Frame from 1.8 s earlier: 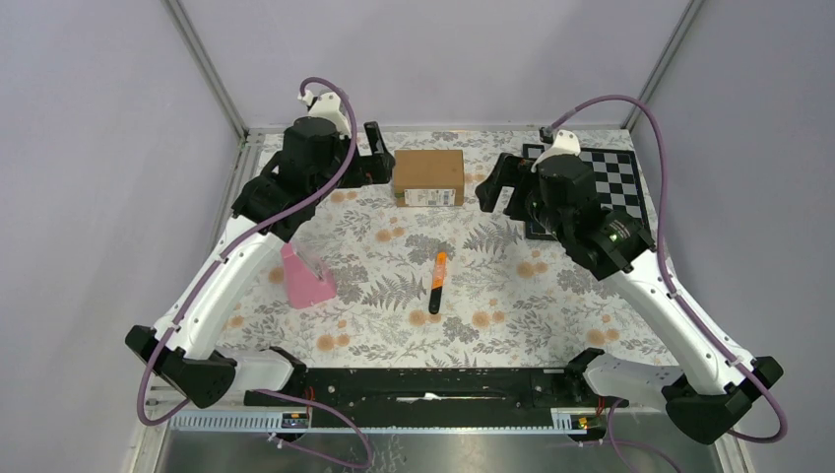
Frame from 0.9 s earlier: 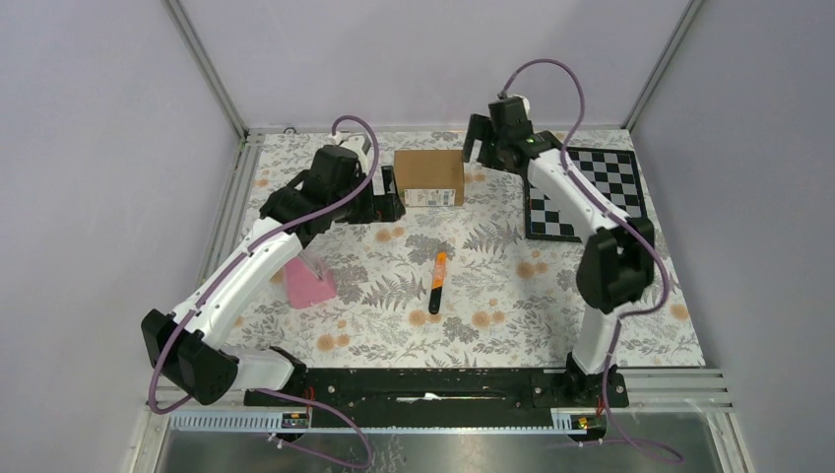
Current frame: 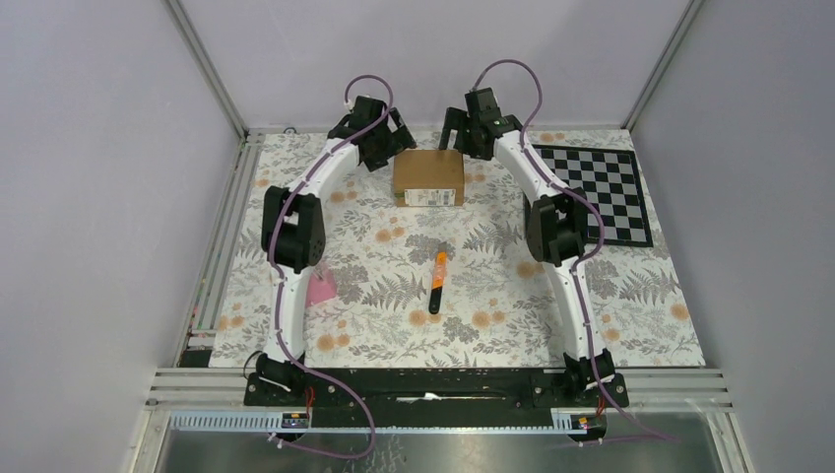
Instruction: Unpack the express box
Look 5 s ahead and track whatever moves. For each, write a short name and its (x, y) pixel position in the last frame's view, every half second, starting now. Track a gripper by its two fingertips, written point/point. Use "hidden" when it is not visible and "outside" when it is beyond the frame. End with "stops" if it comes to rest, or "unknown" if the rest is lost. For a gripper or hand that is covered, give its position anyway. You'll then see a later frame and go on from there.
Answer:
brown cardboard box: (429, 178) (432, 197) (434, 215) (434, 217) (434, 217) (434, 217) (434, 220) stops
robot's left gripper: (387, 162)/(414, 145) (396, 183)/(419, 167) (395, 203)/(421, 187) (389, 219)/(405, 211) (393, 228)/(401, 224) (397, 233)/(402, 230) (400, 253)/(404, 251) (399, 258)/(405, 255) (394, 266)/(406, 260) (376, 261)/(395, 252) (374, 263)/(394, 252)
robot's right gripper: (441, 148)/(470, 155) (442, 170)/(470, 179) (452, 193)/(482, 202) (461, 211)/(491, 220) (469, 215)/(492, 222) (472, 223)/(489, 229) (468, 250)/(484, 256) (464, 253)/(482, 259) (462, 272)/(484, 277) (428, 291)/(453, 291) (437, 299)/(446, 298)

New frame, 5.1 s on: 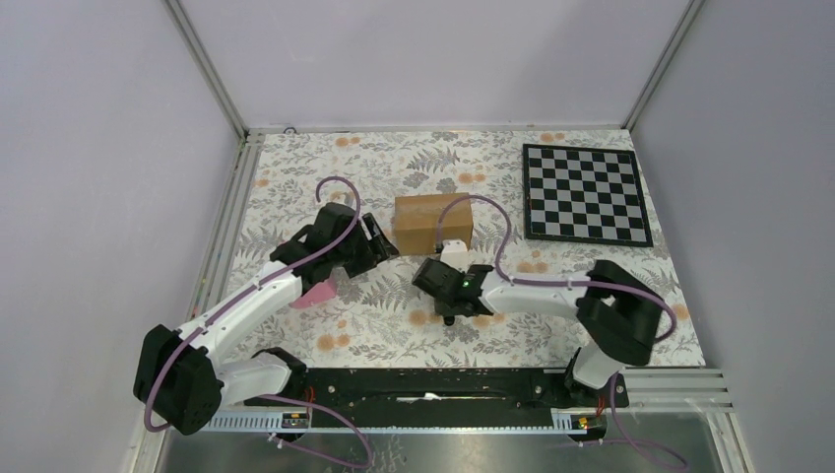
orange and black utility knife: (444, 294) (437, 276) (422, 215) (415, 185) (418, 181) (418, 180) (416, 180) (420, 186) (415, 187) stops
robot's left gripper: (376, 264)/(397, 253) (400, 249)/(423, 239) (403, 212)/(411, 207) (412, 186)/(402, 183) (430, 182)/(413, 177) (426, 170)/(421, 168) (418, 168)/(415, 166) (428, 183)/(428, 180) (413, 178)/(411, 174) (416, 186)/(415, 183) (411, 194)/(406, 182)
robot's right gripper: (442, 305)/(451, 304) (437, 291)/(445, 291) (423, 225)/(425, 228) (423, 199)/(419, 206) (430, 195)/(425, 203) (431, 198)/(426, 205) (437, 200)/(437, 216) (415, 222)/(432, 227) (424, 222)/(445, 227) (415, 210)/(429, 213) (419, 205)/(423, 206)

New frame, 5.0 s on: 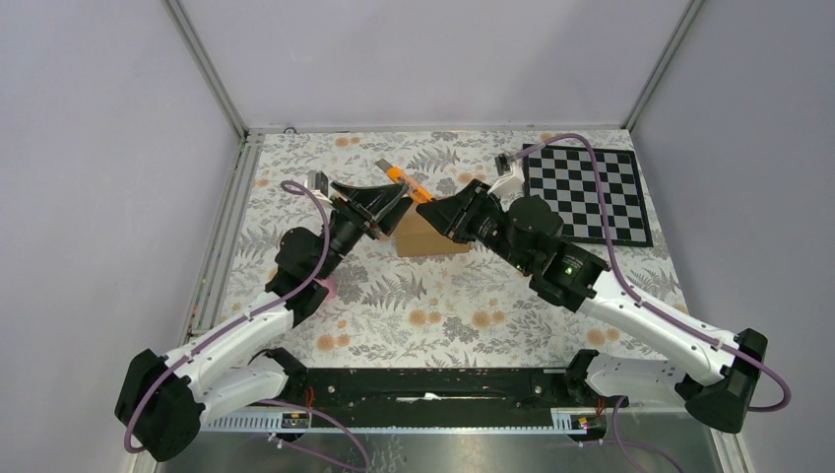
brown cardboard box: (433, 226) (433, 226) (433, 226) (433, 226) (433, 226) (433, 226) (426, 234) (419, 241) (423, 260) stops
orange and black utility knife: (414, 188) (410, 205) (408, 203) (407, 201) (434, 211) (461, 220) hidden hidden hidden hidden hidden
robot's left gripper: (410, 196)/(405, 183) (400, 192)/(395, 185) (396, 186)/(394, 184) (396, 186)/(392, 183) (394, 206)/(409, 184) (367, 210)/(391, 187) (389, 201)/(413, 178) (405, 200)/(433, 181) (427, 214)/(457, 198) (393, 174)/(423, 155) (369, 236)/(392, 218)
robot's right gripper: (419, 206)/(423, 207) (415, 220)/(419, 221) (408, 212)/(418, 214) (411, 204)/(415, 206) (483, 203)/(489, 204) (495, 216)/(502, 215) (479, 226)/(485, 225) (459, 262)/(465, 260) (462, 282)/(468, 280) (468, 252)/(475, 249) (425, 216)/(431, 213)

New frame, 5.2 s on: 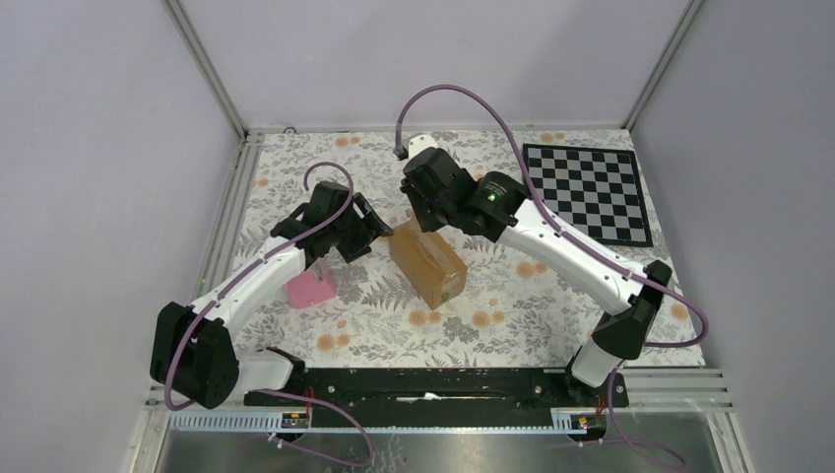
robot's left gripper: (371, 248)/(391, 231) (386, 251)/(398, 237) (393, 244)/(397, 239) (393, 243)/(397, 238) (394, 243)/(397, 238) (394, 242)/(397, 238) (394, 242)/(397, 238) (396, 241)/(398, 238) (395, 240)/(396, 239) (391, 244)/(394, 239) (375, 259)/(400, 231)
robot's right gripper: (420, 215)/(426, 212) (419, 221)/(425, 218) (419, 225)/(425, 222) (419, 226)/(424, 223) (419, 223)/(425, 220) (420, 226)/(425, 223) (421, 230)/(426, 227) (427, 235)/(433, 232) (430, 239)/(435, 236) (432, 244)/(437, 241) (428, 249)/(433, 246)

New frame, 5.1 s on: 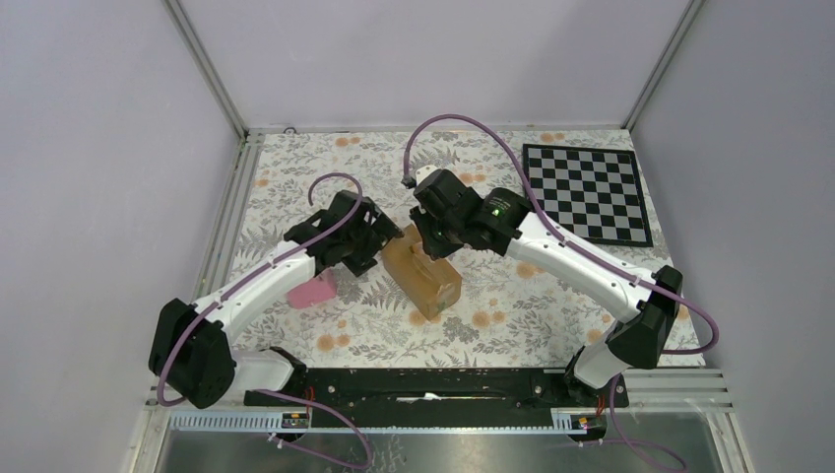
brown cardboard box: (421, 272) (420, 274) (419, 274) (420, 275) (420, 276) (420, 277) (417, 275) (415, 274) (412, 272) (407, 269) (404, 268)
orange and black utility knife: (428, 247) (428, 247) (428, 247) (428, 248) (429, 250) (434, 256) (435, 259) (436, 262) (438, 266) (440, 271) (442, 277)
robot's left gripper: (375, 261)/(401, 233) (380, 264)/(408, 237) (375, 263)/(396, 242) (379, 260)/(397, 243) (381, 259)/(395, 245) (381, 260)/(395, 246) (380, 260)/(394, 246) (379, 258)/(392, 245) (373, 255)/(387, 242) (369, 253)/(382, 239) (366, 252)/(379, 238)
robot's right gripper: (427, 249)/(432, 246) (425, 251)/(430, 248) (425, 251)/(430, 248) (425, 251)/(430, 248) (426, 253)/(431, 250) (432, 257)/(437, 254) (433, 260)/(438, 257) (437, 266)/(442, 263) (440, 273)/(444, 269) (443, 278)/(448, 274) (448, 285)/(452, 281)

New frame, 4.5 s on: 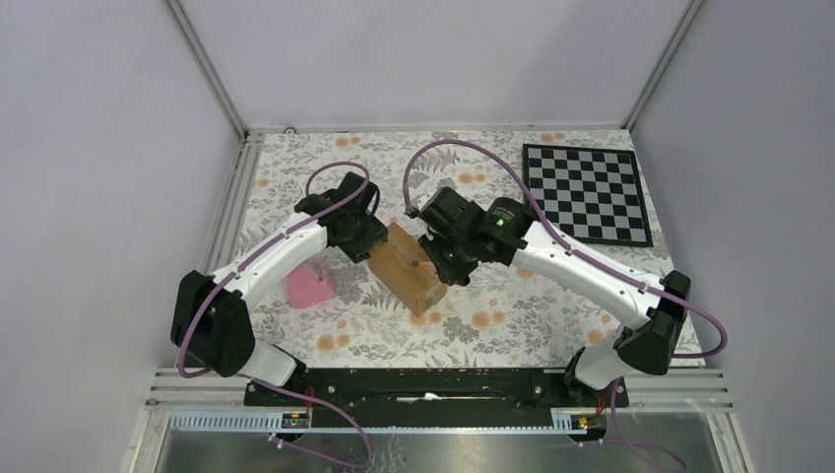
orange and black utility knife: (440, 272) (443, 277) (446, 284) (452, 290) (455, 292) (457, 252) (441, 229) (432, 214) (427, 212) (423, 209) (420, 207)
robot's left gripper: (368, 253)/(382, 239) (365, 251)/(378, 238) (362, 251)/(375, 237) (359, 250)/(372, 236) (356, 249)/(371, 233) (358, 223)/(388, 198) (401, 215)/(417, 198) (417, 201)/(418, 190) (416, 192)/(415, 190) (402, 199)/(401, 196) (408, 197)/(407, 194)
robot's right gripper: (443, 278)/(448, 275) (448, 286)/(453, 282) (450, 293)/(455, 289) (456, 301)/(461, 296) (463, 302)/(468, 298) (461, 261)/(466, 258) (448, 226)/(452, 226) (429, 221)/(431, 221) (424, 217)/(428, 219) (424, 209)/(429, 219) (427, 206)/(430, 211)

